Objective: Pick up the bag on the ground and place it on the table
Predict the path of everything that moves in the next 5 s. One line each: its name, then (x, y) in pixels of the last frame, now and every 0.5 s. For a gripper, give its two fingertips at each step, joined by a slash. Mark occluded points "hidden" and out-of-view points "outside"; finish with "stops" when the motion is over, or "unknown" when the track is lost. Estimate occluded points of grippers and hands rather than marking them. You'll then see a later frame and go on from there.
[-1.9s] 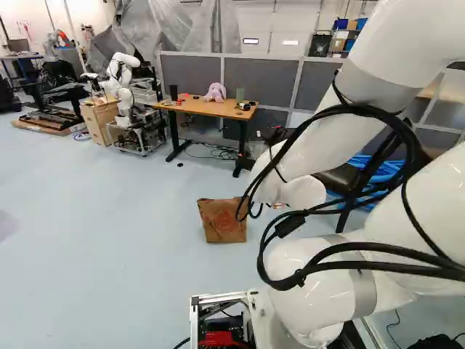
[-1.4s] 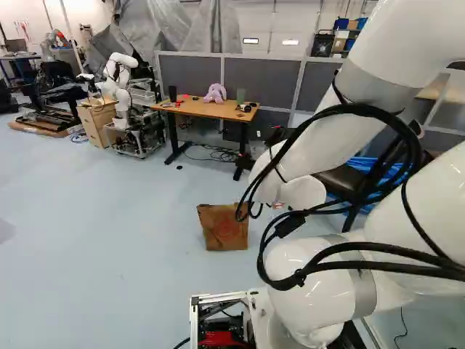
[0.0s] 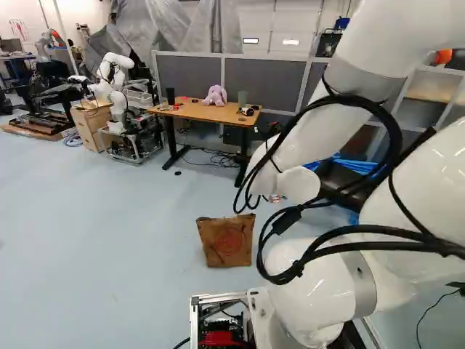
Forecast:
robot's right gripper: (239, 154)/(270, 153) (233, 155)/(262, 153) (227, 160)/(254, 158) (222, 168)/(247, 165) (218, 174)/(243, 171) (216, 179)/(239, 176) (217, 187)/(239, 184) (218, 198)/(238, 188) (220, 207)/(237, 193) (223, 215)/(234, 197) (225, 221)/(232, 201)

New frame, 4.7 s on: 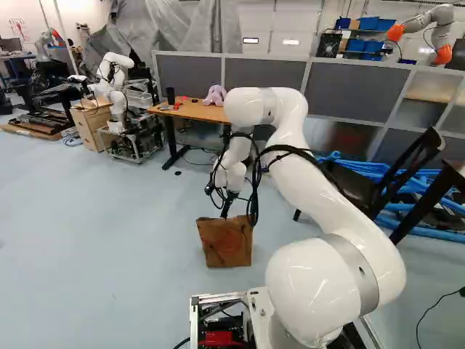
brown paper bag: (226, 241) (226, 241) (226, 241) (226, 241) (226, 241) (226, 240) (228, 237) (228, 231) (228, 228) (229, 224) (229, 219)
robot's right gripper: (224, 218)/(233, 199) (225, 223)/(231, 203) (225, 227)/(231, 207) (224, 231)/(231, 212) (224, 235)/(231, 216) (225, 234)/(229, 222) (227, 227)/(227, 226) (227, 223)/(228, 223) (228, 219)/(228, 218) (228, 215)/(228, 214) (228, 211)/(228, 210)

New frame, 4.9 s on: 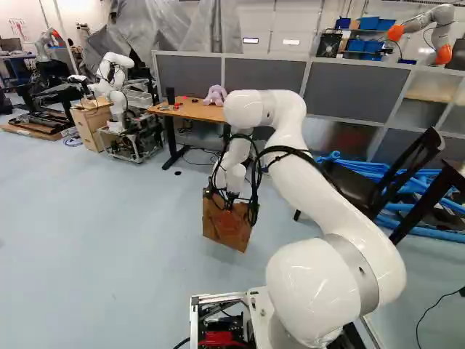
brown paper bag: (229, 220) (229, 216) (229, 212) (228, 207) (228, 202) (228, 197) (228, 191) (228, 185) (228, 180) (230, 179) (232, 178)
robot's right gripper: (228, 212)/(228, 211) (228, 207)/(228, 206) (228, 202)/(229, 202) (229, 198)/(229, 197) (229, 193)/(229, 192) (229, 187)/(229, 187) (229, 182)/(229, 181) (229, 176)/(230, 175) (230, 170)/(230, 170) (231, 167)/(231, 167) (232, 166)/(232, 165)

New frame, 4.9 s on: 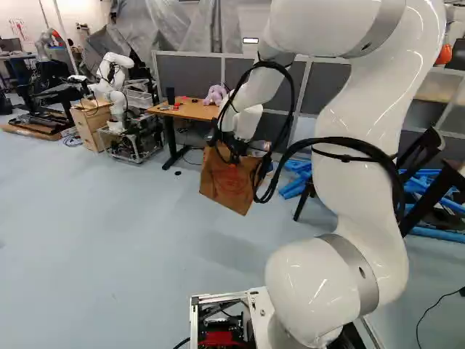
brown paper bag: (232, 178) (234, 177) (235, 176) (235, 174) (234, 168) (233, 157) (234, 146) (236, 136) (240, 126) (244, 121) (245, 117)
robot's right gripper: (232, 166)/(232, 165) (233, 164)/(233, 164) (233, 163)/(234, 162) (233, 161)/(233, 160) (232, 155)/(232, 154) (231, 144)/(232, 143) (232, 133)/(232, 132) (236, 122)/(236, 122) (241, 113)/(242, 112) (243, 107)/(244, 106) (245, 104)/(245, 103)

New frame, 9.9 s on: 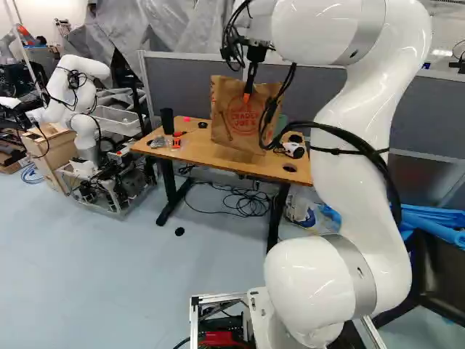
brown paper bag: (243, 114) (243, 119) (242, 126) (241, 129) (239, 131) (239, 132) (239, 132) (239, 132) (239, 132) (237, 129) (235, 124)
robot's right gripper: (244, 101)/(244, 101) (244, 106)/(244, 105) (242, 113)/(242, 112) (241, 115)/(241, 115) (240, 118)/(242, 108) (240, 110)/(244, 96) (241, 103)/(245, 88) (241, 95)/(246, 79) stops

